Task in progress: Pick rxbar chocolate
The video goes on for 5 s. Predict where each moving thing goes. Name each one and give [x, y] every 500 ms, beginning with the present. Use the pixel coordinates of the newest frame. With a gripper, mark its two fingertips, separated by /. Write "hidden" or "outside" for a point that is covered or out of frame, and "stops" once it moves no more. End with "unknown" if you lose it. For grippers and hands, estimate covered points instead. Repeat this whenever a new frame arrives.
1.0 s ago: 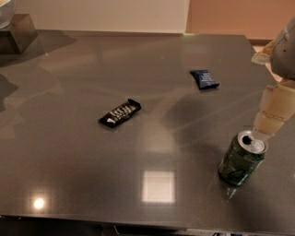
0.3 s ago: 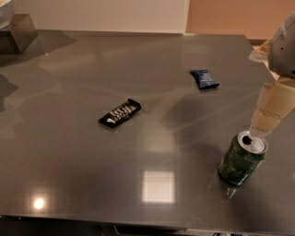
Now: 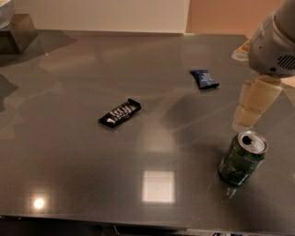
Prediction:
black chocolate rxbar: [120, 113] [120, 113] [120, 113] [120, 113] [120, 113] [120, 113] [120, 113] [120, 114] [119, 115] [129, 114] [139, 112]
robot gripper: [239, 129]/[234, 57] [215, 119]/[208, 55] [192, 115]/[183, 57] [173, 115]/[160, 64] [161, 120]/[145, 72] [150, 124]/[129, 80] [139, 126]/[119, 91] [131, 121]/[120, 105] [130, 118]/[121, 107] [134, 108]/[128, 101] [139, 98]/[134, 95]

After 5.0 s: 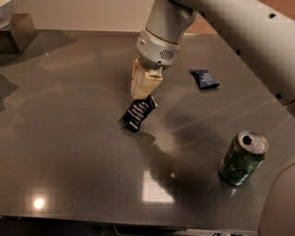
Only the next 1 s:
black chocolate rxbar: [139, 112] [139, 100] [137, 86]
robot gripper: [139, 98]/[134, 95] [141, 85]/[136, 83] [141, 70]/[136, 67]

